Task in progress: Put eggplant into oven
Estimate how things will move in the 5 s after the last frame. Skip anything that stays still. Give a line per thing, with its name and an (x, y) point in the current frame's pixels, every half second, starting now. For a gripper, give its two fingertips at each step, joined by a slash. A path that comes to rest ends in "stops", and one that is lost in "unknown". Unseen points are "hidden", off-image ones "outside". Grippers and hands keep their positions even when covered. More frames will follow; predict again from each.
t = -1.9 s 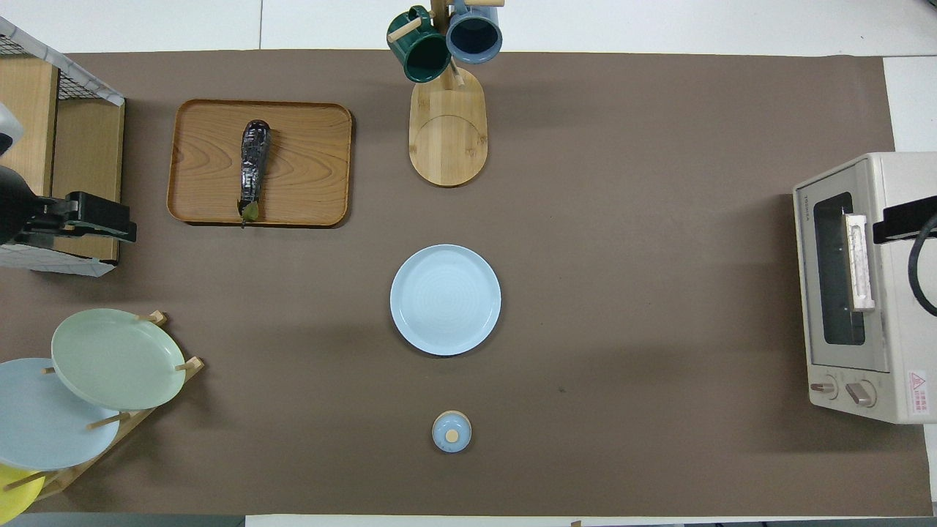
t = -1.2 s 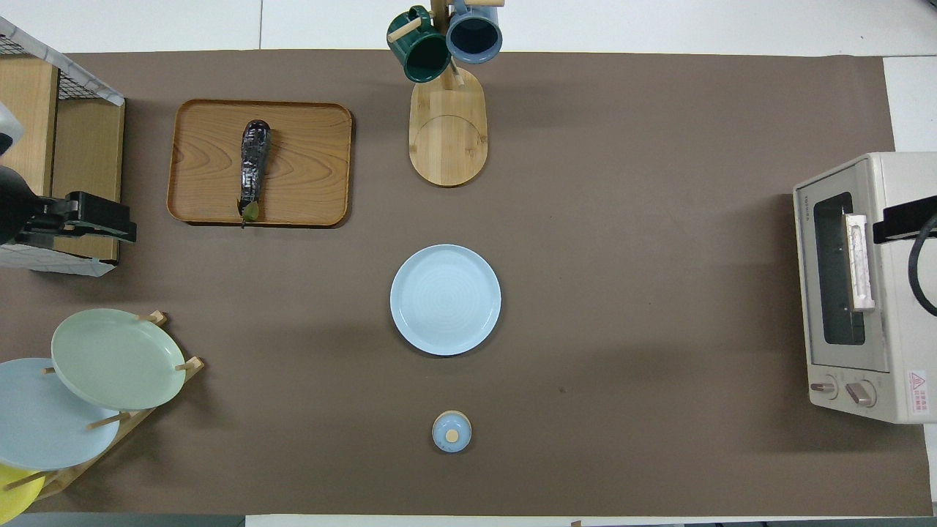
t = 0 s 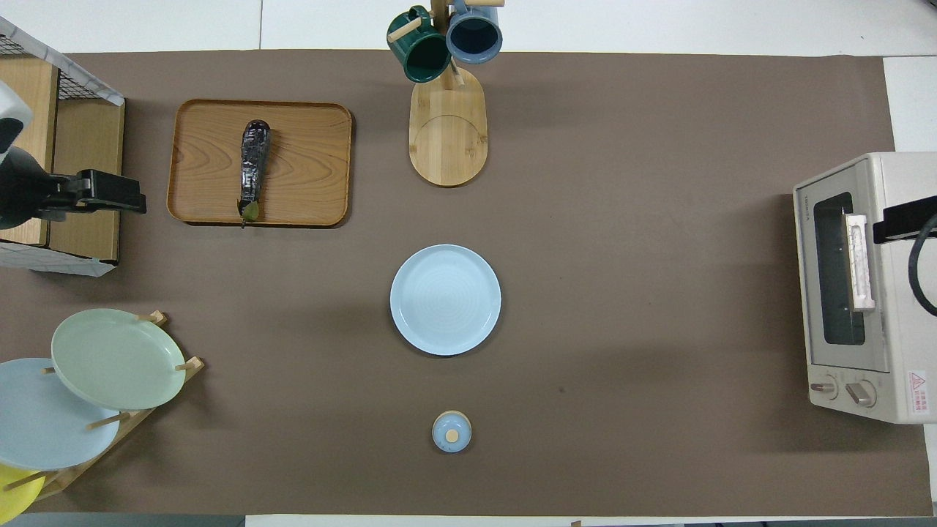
dark purple eggplant: (253, 171) (253, 171) (253, 171) (253, 171) (253, 171) (253, 171) (251, 165) (302, 197) (384, 272) (438, 327) (441, 320)
toaster oven door with glass window: (843, 268) (843, 268) (843, 268) (843, 268) (843, 268) (843, 268) (843, 268) (843, 268) (843, 268) (842, 267) (824, 267)
robot's left gripper: (137, 199)/(61, 207) (194, 174)/(128, 180) (268, 173)/(212, 171) (277, 158)/(227, 153) (271, 151)/(222, 144) (274, 163)/(233, 156) (262, 161)/(244, 158) (276, 167)/(255, 167) (419, 266)/(397, 265) (447, 315)/(427, 314) (451, 302)/(432, 301)
robot's right gripper: outside/(883, 233) outside/(883, 233) outside/(883, 233) outside/(883, 233) outside/(883, 233) outside/(892, 233) (928, 248)/(886, 247) (888, 259)/(887, 259) (879, 260)/(878, 260) (868, 262)/(867, 262) (846, 261)/(845, 261)

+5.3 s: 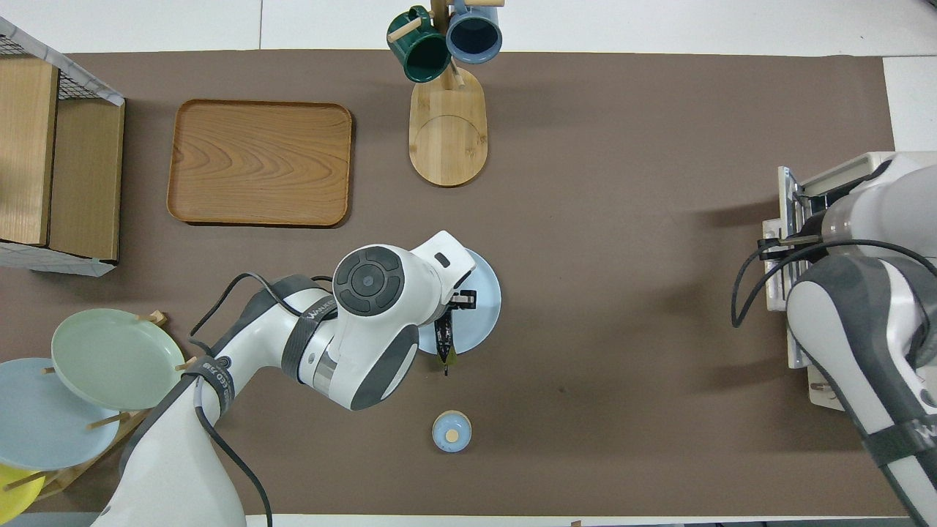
dark purple eggplant: (444, 315) (444, 313) (444, 313) hidden hidden hidden (444, 313) (444, 313) (444, 313) (455, 313) (512, 292)
light blue plate: (445, 299) (445, 299) (445, 299) hidden hidden (445, 299) (445, 299) (445, 299) (445, 299) (456, 301) (510, 285)
toaster oven door with glass window: (796, 268) (773, 272) (761, 275) stops
robot's left gripper: (456, 299)/(429, 298) (409, 245)/(352, 245) (278, 179)/(219, 181) (182, 193)/(111, 192) (137, 239)/(58, 239) (149, 243)/(73, 243) (121, 247)/(40, 249) (120, 244)/(41, 246) (112, 243)/(32, 245) stops
robot's right gripper: (771, 254)/(770, 254) (722, 250)/(721, 250) (693, 246)/(693, 246) (578, 224)/(572, 225) (427, 242)/(411, 241) (400, 253)/(369, 252) (414, 280)/(382, 280) (405, 296)/(372, 297) (407, 308)/(380, 308) (401, 310)/(395, 310) (437, 299)/(436, 299)

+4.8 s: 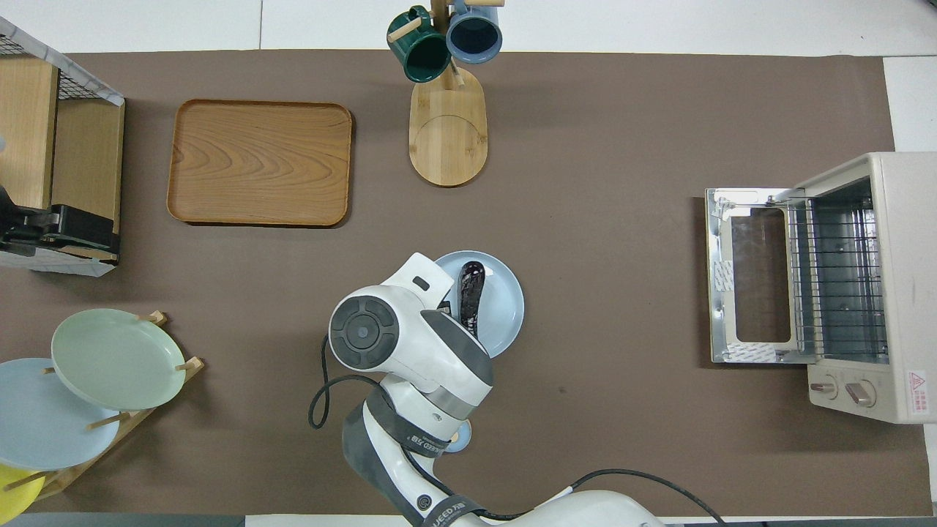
dark purple eggplant: (470, 313) (576, 260) hidden hidden hidden hidden hidden (845, 252) (843, 252) hidden hidden
light blue plate: (470, 305) (570, 256) hidden hidden (834, 258) (829, 258) hidden (827, 259) (827, 259) hidden hidden
toaster oven door with glass window: (758, 275) (758, 275) (758, 275) (758, 275) (758, 275) (758, 275) (758, 275) (758, 275) (760, 274) (781, 270) (829, 266)
robot's right gripper: (414, 312)/(410, 312) (506, 265)/(504, 265) (676, 243)/(675, 243) (780, 251)/(779, 251) (788, 265)/(786, 266) (805, 258)/(758, 266) (713, 243)/(694, 247) (695, 268)/(694, 268) (700, 273)/(699, 273) (738, 259)/(738, 260) (827, 253)/(827, 253)

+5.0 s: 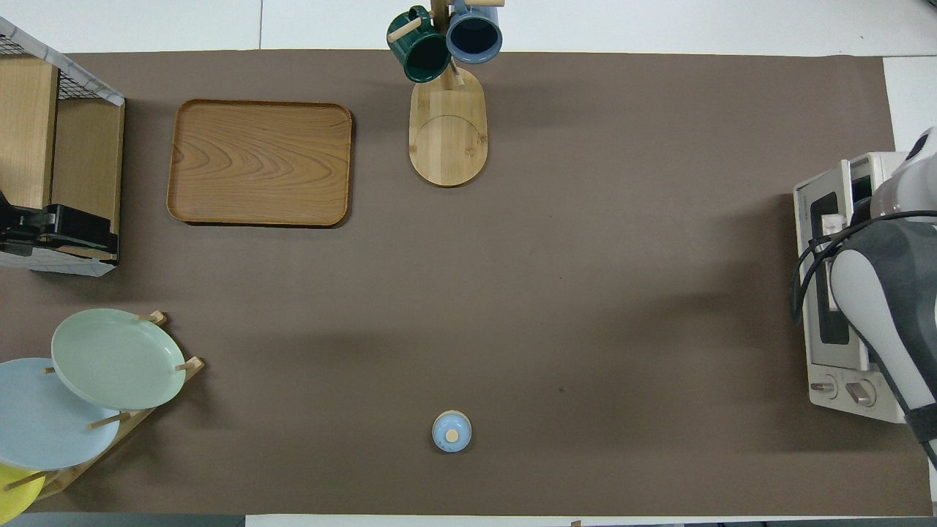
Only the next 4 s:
robot's right gripper: (827, 253)/(827, 253) (862, 243)/(832, 249) (877, 236)/(807, 243) (895, 231)/(822, 239) (898, 235)/(822, 235) (898, 227)/(823, 223) (911, 222)/(833, 221) (913, 230)/(834, 230) (917, 236)/(837, 236)

